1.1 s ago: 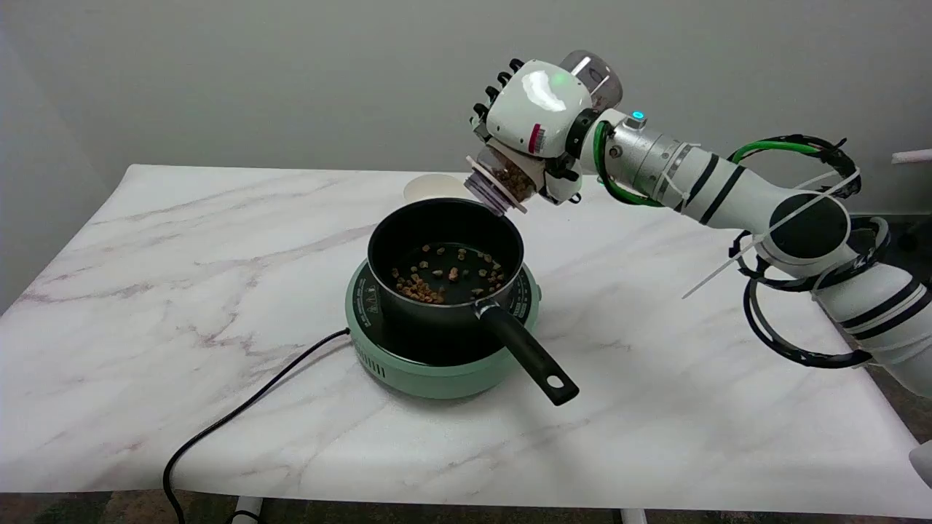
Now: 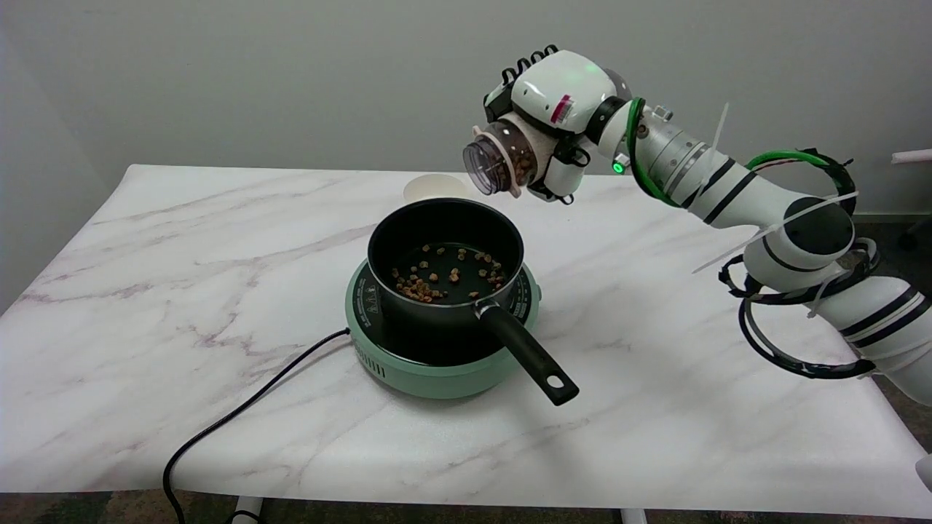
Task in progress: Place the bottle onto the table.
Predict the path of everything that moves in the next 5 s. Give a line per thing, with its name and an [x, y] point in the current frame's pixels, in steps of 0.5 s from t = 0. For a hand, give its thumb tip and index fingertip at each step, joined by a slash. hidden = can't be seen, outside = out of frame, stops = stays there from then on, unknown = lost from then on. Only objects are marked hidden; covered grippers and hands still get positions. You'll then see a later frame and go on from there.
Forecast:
clear bottle with beige sleeve: [549, 130] [575, 128] [600, 127] [623, 124] [645, 128] [666, 140] [681, 163] [687, 184] [690, 204] [691, 210] [693, 213]
white five-fingered robot hand: [532, 178]/[488, 105] [551, 171]/[521, 92] [571, 164]/[555, 79] [588, 154]/[600, 67] [612, 148]/[613, 87] [634, 152]/[630, 108] [650, 170]/[648, 130] [657, 187]/[657, 150] [660, 203]/[664, 169] [662, 207]/[670, 174] [662, 207]/[675, 175]

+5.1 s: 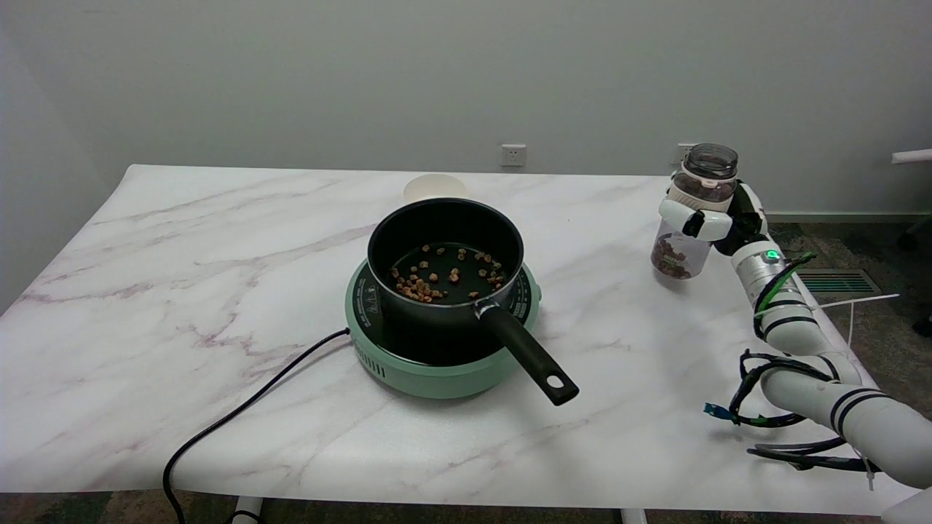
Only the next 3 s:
clear bottle with beige sleeve: [693, 214] [690, 218] [690, 224] [694, 229] [698, 234] stops
white five-fingered robot hand: [663, 207]/[676, 175] [660, 213]/[674, 180] [661, 218]/[674, 185] [679, 239]/[684, 176] [696, 259]/[695, 167] [722, 271]/[714, 172] [750, 282]/[734, 176]

